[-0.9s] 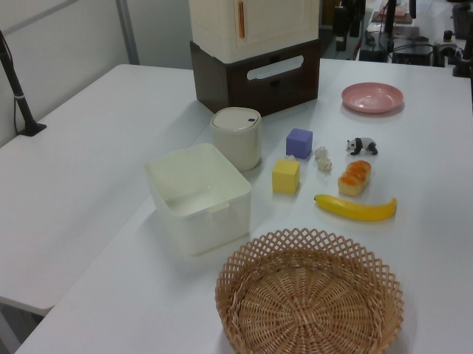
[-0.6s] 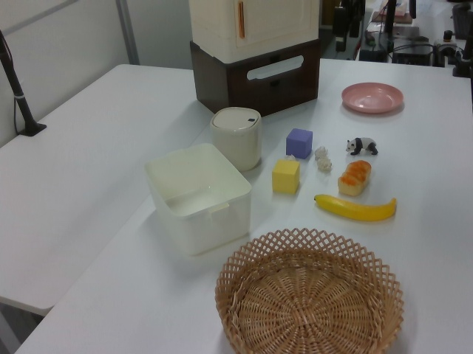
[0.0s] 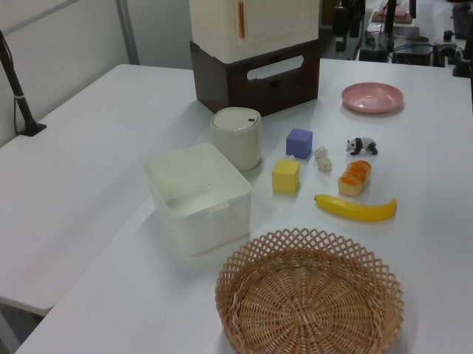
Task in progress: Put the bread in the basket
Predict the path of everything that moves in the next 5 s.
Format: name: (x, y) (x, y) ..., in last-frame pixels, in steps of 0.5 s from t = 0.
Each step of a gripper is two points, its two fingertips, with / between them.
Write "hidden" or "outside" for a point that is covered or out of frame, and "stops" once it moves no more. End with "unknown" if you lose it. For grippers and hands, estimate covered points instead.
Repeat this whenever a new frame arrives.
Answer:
gripper: (354, 39)/(341, 52) (354, 39)/(341, 52) (354, 39)/(341, 52) (354, 39)/(341, 52) (354, 41)/(341, 55) (349, 55)/(339, 70) (343, 62)/(346, 77) (349, 83)/(367, 96) (351, 132)/(376, 145) (351, 162)/(381, 173) (345, 173)/(375, 183)

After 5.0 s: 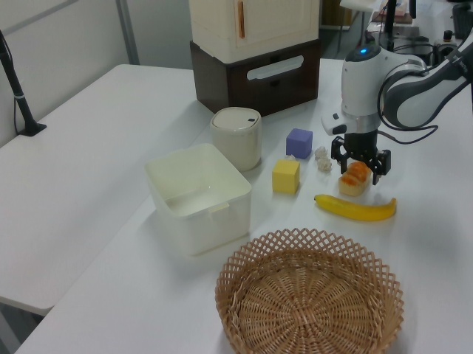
bread loaf: (355, 178) (357, 179) (348, 163) (340, 150) (332, 167) (319, 229) (305, 291) (294, 343) stops
gripper: (345, 173)/(374, 183) (352, 179)/(366, 184) (344, 162)/(356, 168) (339, 150)/(342, 159) (331, 165)/(329, 175) (321, 223)/(319, 238) (308, 259)/(307, 287) (297, 229)/(294, 261) (297, 147)/(288, 170) (335, 75)/(327, 92) (366, 46)/(356, 61)

